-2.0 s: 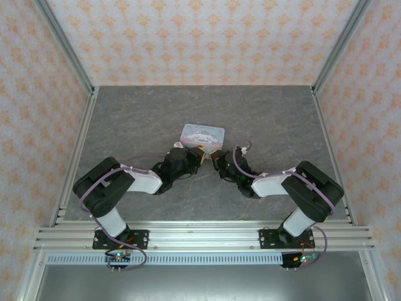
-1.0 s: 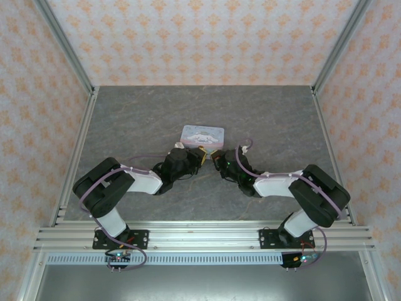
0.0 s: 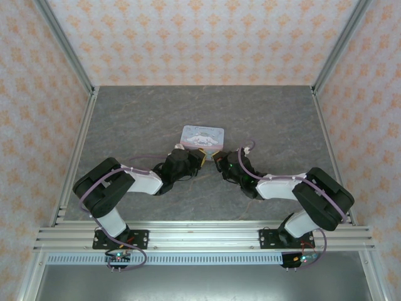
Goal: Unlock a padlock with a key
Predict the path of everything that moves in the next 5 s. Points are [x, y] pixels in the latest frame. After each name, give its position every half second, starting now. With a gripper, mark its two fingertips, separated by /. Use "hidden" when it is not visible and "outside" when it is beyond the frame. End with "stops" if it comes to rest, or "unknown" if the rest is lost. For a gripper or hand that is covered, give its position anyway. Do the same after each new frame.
robot's right gripper: [210, 155]/[210, 155] [209, 155]/[209, 155] [208, 156]/[208, 156] [207, 155]/[207, 155] [207, 156]/[207, 156] [206, 155]/[206, 155] [207, 154]/[207, 154] [206, 154]/[206, 154] [205, 152]/[205, 152] stops

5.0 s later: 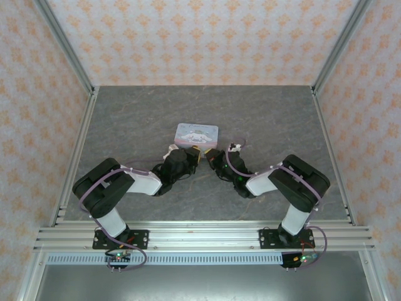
robot's right gripper: [202, 152]/[202, 152] [202, 152]/[202, 152] [202, 151]/[202, 151] [201, 148]/[201, 148] [202, 151]/[202, 151] [202, 151]/[202, 151] [201, 152]/[201, 152] [199, 150]/[199, 150] stops

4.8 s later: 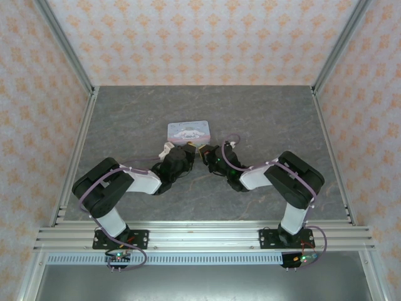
blue and pink tin box: [189, 137] [190, 137] [190, 137] [191, 138] [192, 139] [194, 139] [200, 142] [207, 144] [209, 144] [206, 143] [205, 142]
small blue padlock: [192, 148] [192, 147] [193, 146] [195, 148] [196, 149] [197, 151] [198, 158] [201, 160] [201, 160] [199, 158] [197, 157]
robot's left gripper: [197, 149]/[198, 148] [200, 147]/[200, 146] [199, 147]/[199, 146] [200, 150]/[201, 148] [201, 151]/[201, 149] [202, 151]/[202, 149] [203, 160]/[204, 159] [209, 159]/[209, 158] stops
robot's right gripper: [195, 149]/[195, 149] [197, 147]/[197, 147] [196, 147]/[196, 147] [197, 149]/[197, 149] [197, 150]/[197, 150] [198, 149]/[202, 157] [206, 151]/[214, 154] [207, 173]/[214, 168] [207, 170]/[214, 165] [203, 168]/[210, 163] [202, 164]/[206, 160]

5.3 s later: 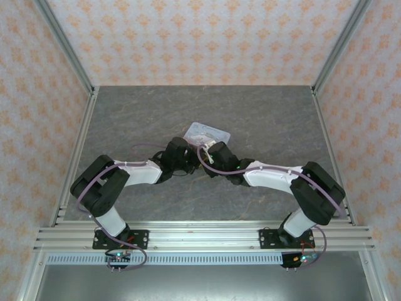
blue and pink tin box: [206, 142] [206, 141] [208, 144] [207, 139] [206, 135] [206, 135] [206, 136] [208, 137] [213, 136] [215, 133] [215, 132]
small blue padlock: [197, 157] [199, 157] [202, 164] [206, 159] [209, 154] [209, 154] [210, 154] [213, 154] [219, 152] [230, 145] [237, 148]
small key on a ring: hidden hidden [206, 171] [207, 166] [209, 162] [209, 163] [209, 162] [210, 161] [215, 157] [225, 149] [231, 149]
robot's left gripper: [208, 159]/[208, 158] [206, 158]/[207, 157] [203, 169]/[209, 161] [191, 159]/[201, 149] [182, 138]/[196, 130] [176, 141]/[191, 137] [177, 141]/[192, 137] [177, 140]/[193, 137] [182, 138]/[198, 138] [188, 136]/[201, 137] [187, 136]/[203, 137]
robot's right gripper: [202, 164]/[205, 160] [202, 161]/[203, 160] [204, 164]/[213, 162] [204, 159]/[213, 159] [213, 144]/[220, 145] [205, 155]/[212, 156] [204, 155]/[206, 155] [209, 156]/[209, 156] [214, 155]/[214, 155] [221, 146]/[221, 146] [234, 145]/[235, 146]

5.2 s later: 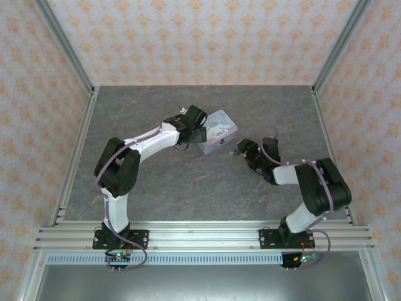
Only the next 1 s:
robot's left gripper: [184, 136]/[202, 136] [142, 120]/[166, 116] [110, 147]/[133, 143]
robot's right gripper: [235, 144]/[242, 152] [265, 120]/[284, 130] [271, 142]/[294, 146]

